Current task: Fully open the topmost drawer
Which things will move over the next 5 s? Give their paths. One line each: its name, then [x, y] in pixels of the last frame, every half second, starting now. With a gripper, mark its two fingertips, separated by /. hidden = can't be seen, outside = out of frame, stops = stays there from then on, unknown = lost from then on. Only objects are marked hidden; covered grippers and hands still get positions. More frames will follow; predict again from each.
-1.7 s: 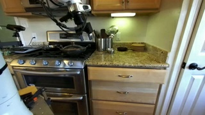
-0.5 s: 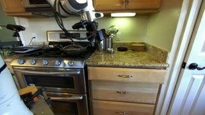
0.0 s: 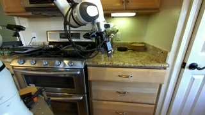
gripper: [110, 56]/[103, 54] [110, 58]/[104, 55] [116, 65]/[111, 62] [118, 69]/[114, 65] [118, 69]/[114, 65] [118, 70]/[114, 65] [121, 71]/[116, 67] [122, 73]/[119, 67] [122, 74]/[120, 68] [122, 73]/[120, 67] [122, 75]/[120, 69]

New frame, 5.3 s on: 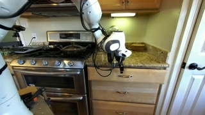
wooden spice drawer with metal handle: [127, 75] [127, 76] [128, 77] [129, 79] [130, 80] [130, 80] [130, 80] [131, 82] [132, 84] [133, 86] [134, 87]
gripper: [122, 73]/[121, 69] [121, 72]/[121, 70] [122, 74]/[121, 72] [123, 77]/[122, 75] [123, 78]/[122, 76] [123, 78]/[122, 76] [123, 78]/[122, 76] [123, 81]/[122, 79] [124, 85]/[123, 83] [124, 89]/[123, 87] [125, 91]/[123, 88]

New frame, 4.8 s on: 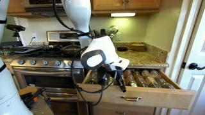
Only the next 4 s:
wooden spice drawer with metal handle: [134, 88] [134, 87] [134, 87] [134, 87] [134, 87] [134, 88] [136, 91] [137, 93] [137, 94]
gripper: [125, 91]/[123, 88] [124, 92]/[122, 87] [122, 90]/[119, 82] [118, 87]/[116, 80] [115, 89]/[114, 84] [116, 92]/[113, 87] [115, 94]/[112, 91] [115, 98]/[111, 96] [114, 86]/[111, 84]

